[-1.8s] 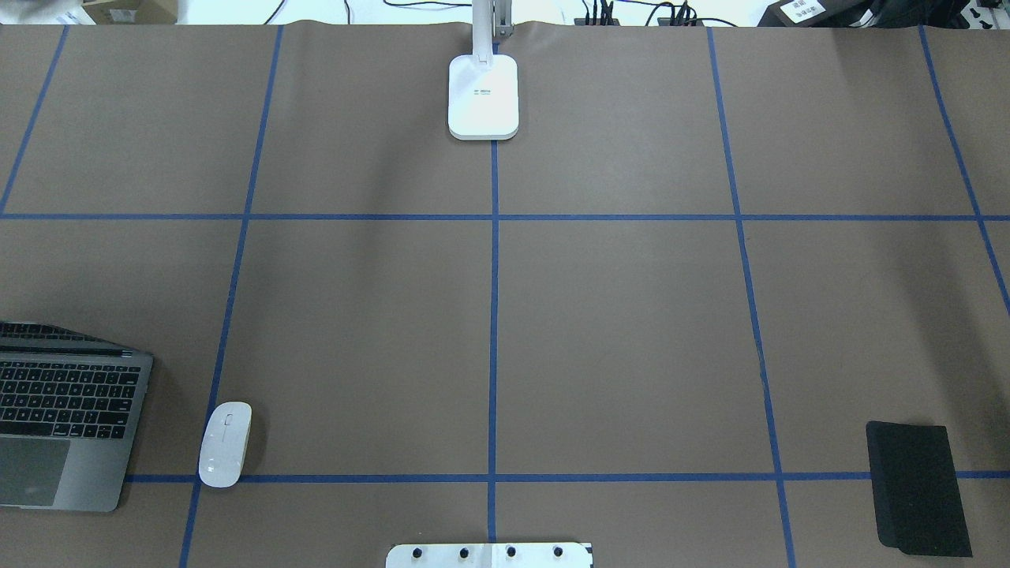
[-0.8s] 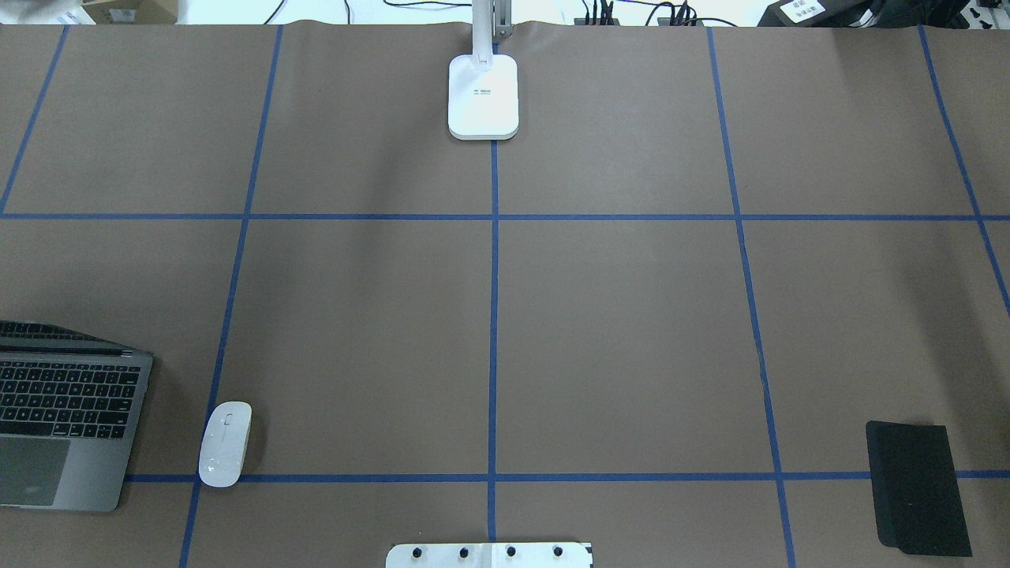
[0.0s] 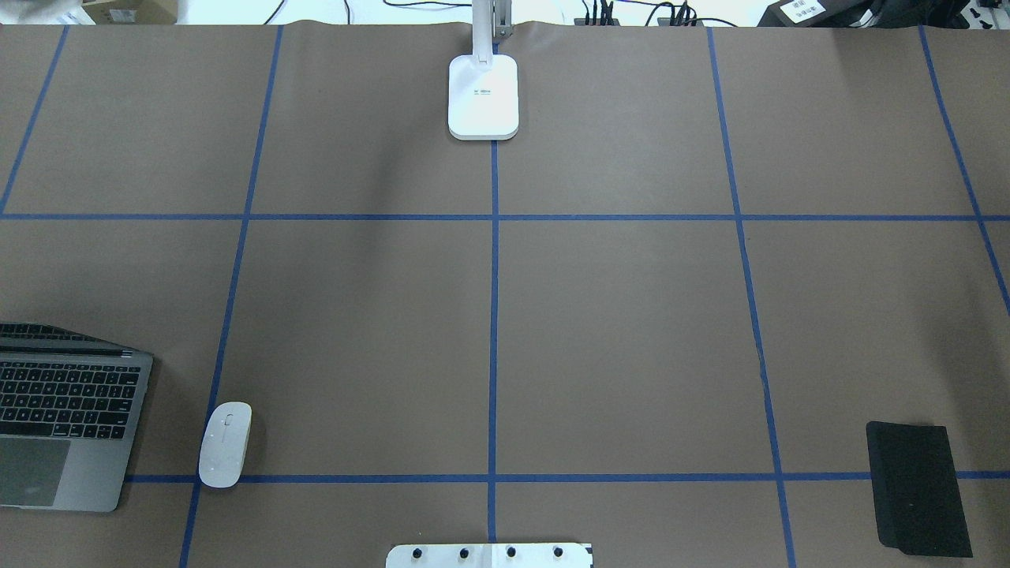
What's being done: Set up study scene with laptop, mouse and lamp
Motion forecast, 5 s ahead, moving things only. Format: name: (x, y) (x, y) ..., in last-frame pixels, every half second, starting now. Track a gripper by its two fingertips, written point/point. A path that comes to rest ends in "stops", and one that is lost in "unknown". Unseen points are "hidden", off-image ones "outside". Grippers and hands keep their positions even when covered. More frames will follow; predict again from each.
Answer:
grey open laptop: (50, 417) (50, 417) (50, 417) (50, 417) (50, 417) (45, 428) (70, 415) (121, 363) (177, 296) (248, 241) (320, 208)
robot's left gripper: outside outside outside outside outside outside outside (58, 265)/(60, 262) (119, 194)/(121, 190) (196, 144)/(199, 140) (293, 107)/(294, 103)

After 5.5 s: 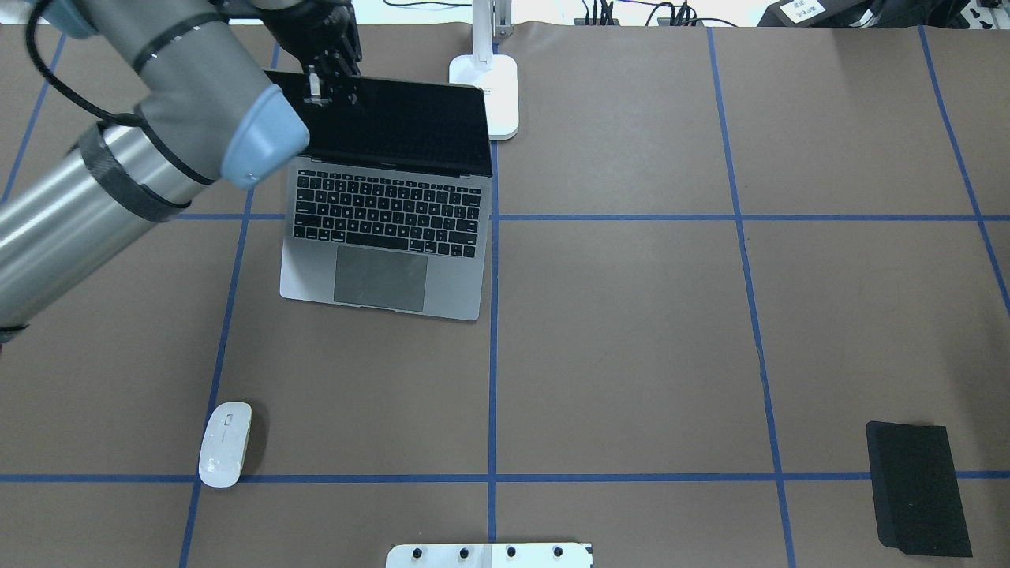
grey open laptop: (379, 196) (407, 194) (417, 199) (423, 205) stops
robot's left gripper: (364, 110)/(365, 106) (406, 118)/(407, 114) (423, 126)/(424, 122) (425, 142)/(426, 138) (420, 135)/(423, 119) (386, 141)/(402, 92) (294, 173)/(340, 116) (171, 202)/(245, 168) (28, 187)/(115, 178) outside outside

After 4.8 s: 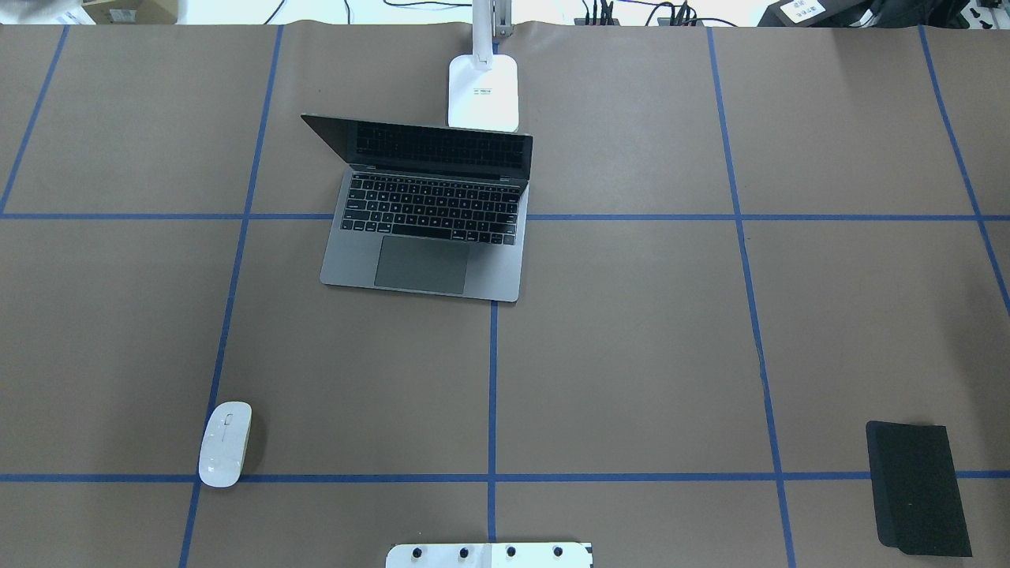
robot's right gripper: outside outside outside outside outside (977, 454)/outside (946, 449)/(992, 449) (932, 443)/(979, 443) (919, 438)/(967, 439) (914, 443)/(961, 446) (921, 456)/(971, 459)

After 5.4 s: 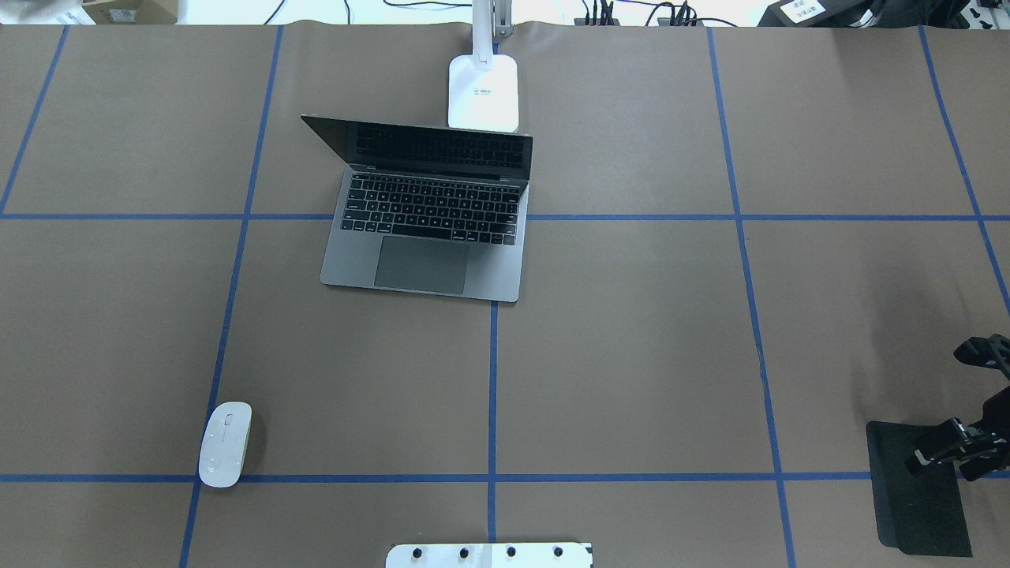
black mouse pad: (918, 488) (912, 490) (905, 492) (899, 492) (887, 483) (860, 453) (806, 386) (751, 318) (693, 275) (676, 285) (655, 286)
robot's right gripper: (913, 468)/(964, 472) (915, 475)/(966, 479) (920, 479)/(949, 482) (932, 481)/(933, 481) (919, 476)/(919, 476) (895, 447)/(896, 447) (842, 387)/(843, 387) (774, 311)/(775, 311) (709, 264)/(710, 265) (688, 273)/(689, 273) (666, 266)/(667, 266)

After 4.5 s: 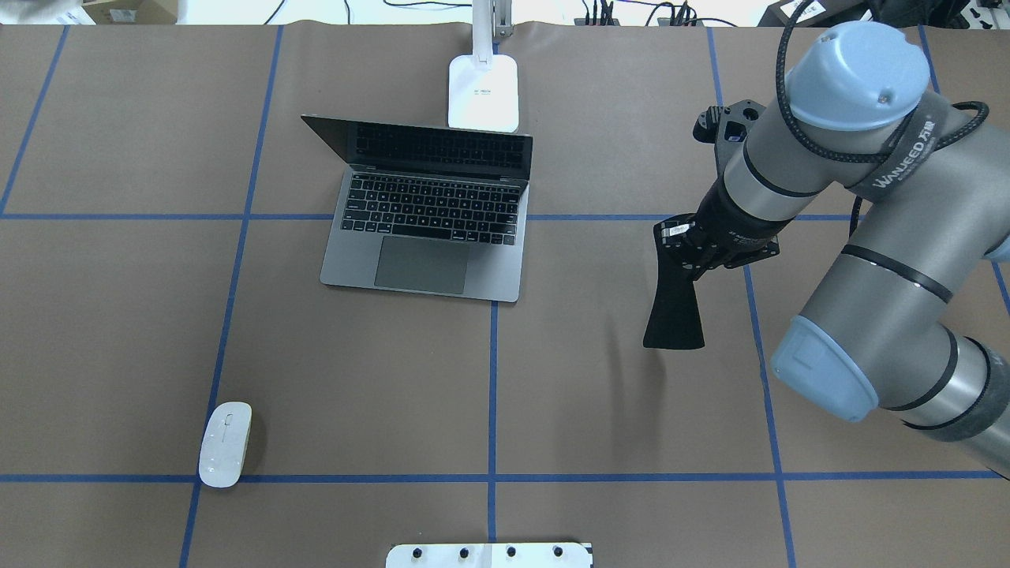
black mouse pad: (675, 286) (654, 286) (633, 287) (615, 287) stops
robot's left gripper: outside outside outside outside outside outside outside outside/(44, 237) (99, 321)/(172, 320) (156, 381)/(224, 384) (184, 408)/(247, 414)
robot's right gripper: (687, 273)/(688, 273) (665, 266)/(666, 266) (650, 251)/(652, 251) (621, 242)/(669, 243) (621, 240)/(691, 240) (671, 250)/(739, 247) (734, 272)/(802, 264) (814, 289)/(881, 274) (889, 302)/(955, 280) (914, 305)/(979, 282) (918, 307)/(982, 282)

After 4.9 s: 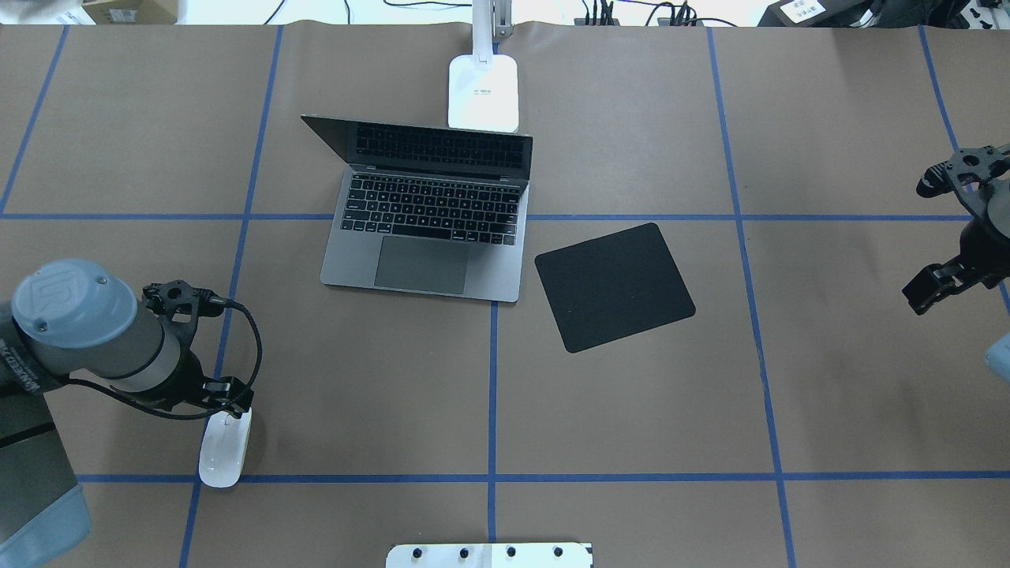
white computer mouse: (226, 443) (226, 443) (227, 443) (228, 443) (239, 446) (302, 411) (373, 357) (463, 315) (559, 277) (612, 265) (606, 289)
robot's left gripper: (182, 405)/(245, 411) (201, 427)/(262, 435) (200, 439)/(260, 447) (215, 442)/(256, 446) (226, 444)/(265, 448) (287, 410)/(329, 413) (355, 356)/(400, 356) (449, 310)/(495, 303) (542, 276)/(586, 264) (593, 268)/(633, 255) (588, 289)/(625, 279)
robot's right gripper: (917, 307)/(982, 282) (917, 307)/(981, 282) (916, 306)/(980, 282) (915, 305)/(978, 281) (914, 304)/(978, 279) (920, 302)/(984, 279) (952, 298)/outside (979, 302)/outside stops

